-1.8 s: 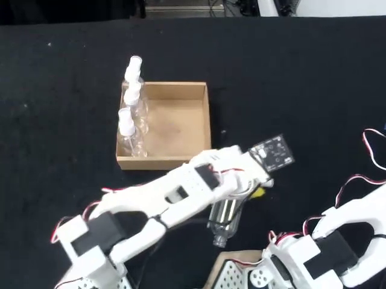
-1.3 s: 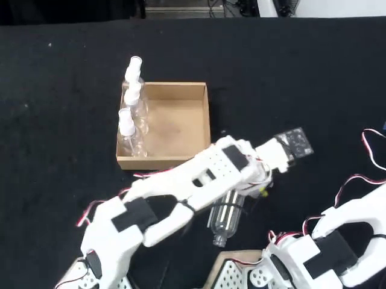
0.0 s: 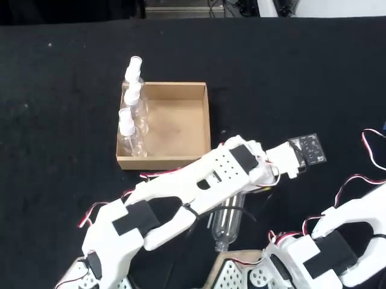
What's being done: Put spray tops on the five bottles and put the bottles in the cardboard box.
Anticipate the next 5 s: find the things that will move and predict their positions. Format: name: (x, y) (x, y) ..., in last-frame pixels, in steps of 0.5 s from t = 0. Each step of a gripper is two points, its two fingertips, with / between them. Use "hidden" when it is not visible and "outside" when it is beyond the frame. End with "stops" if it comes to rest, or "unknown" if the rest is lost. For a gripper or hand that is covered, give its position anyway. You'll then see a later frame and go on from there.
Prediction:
clear plastic bottle: (228, 217) (228, 217) (228, 217) (228, 217) (226, 220) (223, 225) stops
clear plastic bottle: hidden hidden hidden (361, 250) (354, 250) (353, 253) (351, 255) (351, 256) (349, 257) (349, 257) hidden
left gripper: (263, 189)/(257, 173) (264, 199)/(256, 175) (255, 200)/(251, 176) (256, 199)/(252, 176) (254, 203)/(252, 181) (256, 199)/(255, 185) (256, 195)/(255, 186) stops
right gripper: outside outside outside outside outside outside (355, 243)/(378, 265) (350, 245)/(374, 264) (342, 247)/(367, 263) (342, 246)/(364, 259) (355, 240)/(375, 254)

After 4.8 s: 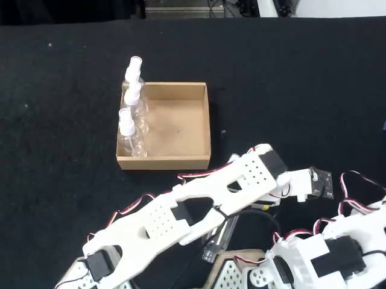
clear plastic bottle: hidden (376, 245) (377, 237) (378, 232) hidden hidden hidden (235, 93) (221, 103) (207, 114) (203, 118)
white spray top with tube: hidden hidden hidden hidden hidden hidden hidden (140, 11) (159, 11) (179, 12) (188, 22)
left gripper: (256, 195)/(255, 186) (256, 195)/(255, 186) (264, 175)/(262, 166) (272, 150)/(268, 141) (276, 110)/(270, 102) (241, 73)/(222, 68) (206, 37)/(175, 34) (171, 0)/(128, 0) (188, 0)/(150, 0) (205, 0)/(171, 0) (207, 0)/(180, 0)
right gripper: (346, 242)/(368, 255) (369, 236)/(385, 251) outside outside outside outside outside (213, 78)/(256, 72) (200, 88)/(240, 80) (186, 99)/(224, 88) (183, 103)/(220, 92)

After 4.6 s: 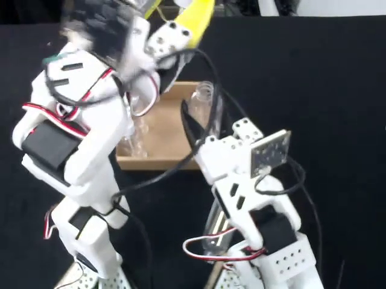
clear plastic bottle: (204, 116) (203, 118) (202, 118) (202, 117) (202, 117) (202, 117) (204, 117) (212, 116) (218, 101) (207, 101) (193, 104)
white spray top with tube: (183, 12) (189, 24) (190, 29) (190, 30) (192, 33) (210, 52) (224, 69) (222, 78) (221, 69) (209, 72) (195, 73)
left gripper: (208, 0)/(176, 0) (207, 0)/(181, 0) (207, 0)/(183, 0) (210, 5)/(185, 4) (214, 13)/(187, 10) (238, 36)/(205, 28) (236, 48)/(200, 37) (132, 14)/(104, 11) outside outside (5, 131)/(0, 129)
right gripper: (183, 101)/(221, 90) (182, 104)/(220, 92) (183, 104)/(219, 92) (183, 103)/(219, 92) (182, 104)/(220, 93) (182, 104)/(220, 93) (184, 103)/(221, 92) (192, 99)/(230, 90) (200, 85)/(233, 79) (192, 90)/(222, 85) (176, 86)/(207, 77)

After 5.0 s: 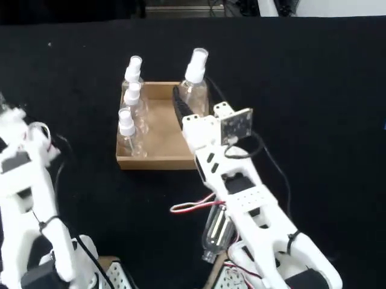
clear plastic bottle: (193, 104) (187, 112) (188, 106) (213, 98) (308, 94) (357, 140) (349, 149) (345, 151) (342, 153) stops
white spray top with tube: (195, 73) (188, 84) (189, 78) (217, 68) (323, 65) (371, 114) (364, 126) (362, 131) (361, 139) stops
left gripper: (5, 131)/(0, 129) (25, 142)/(14, 143) (30, 141)/(19, 143) (32, 141)/(21, 144) stops
right gripper: (176, 86)/(207, 77) (170, 98)/(198, 89) (172, 91)/(201, 84) (196, 80)/(229, 78) (294, 80)/(325, 88) (344, 119)/(372, 135) (339, 126)/(368, 142) (338, 129)/(366, 147) (338, 134)/(365, 153) (336, 138)/(364, 158) (339, 132)/(373, 156)

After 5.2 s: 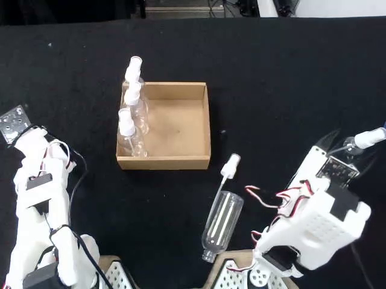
clear plastic bottle: (341, 154) (341, 154) (341, 153) (337, 152) (334, 150) (295, 124) (223, 100) (192, 99) (189, 101) (187, 103) (186, 102)
white spray top with tube: (363, 140) (363, 140) (362, 140) (359, 138) (355, 136) (309, 105) (237, 72) (199, 74) (195, 78) (192, 80) (191, 79)
right gripper: (340, 129)/(377, 155) (337, 131)/(374, 154) (335, 132)/(371, 153) (335, 130)/(366, 150) (335, 129)/(360, 146) (287, 102)/(317, 112) (211, 78)/(244, 79) (177, 79)/(207, 74) (175, 83)/(204, 79) (173, 86)/(201, 81) (173, 85)/(200, 80)

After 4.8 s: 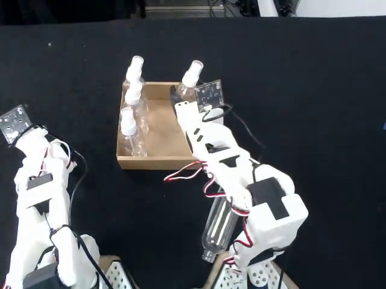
right gripper: (173, 85)/(200, 80) (173, 85)/(200, 80) (171, 87)/(199, 81) (169, 89)/(198, 81) (168, 90)/(197, 82) (166, 92)/(196, 82) (166, 92)/(197, 81) (166, 92)/(213, 81) (167, 84)/(219, 72) (169, 68)/(226, 56) (235, 96)/(292, 90)

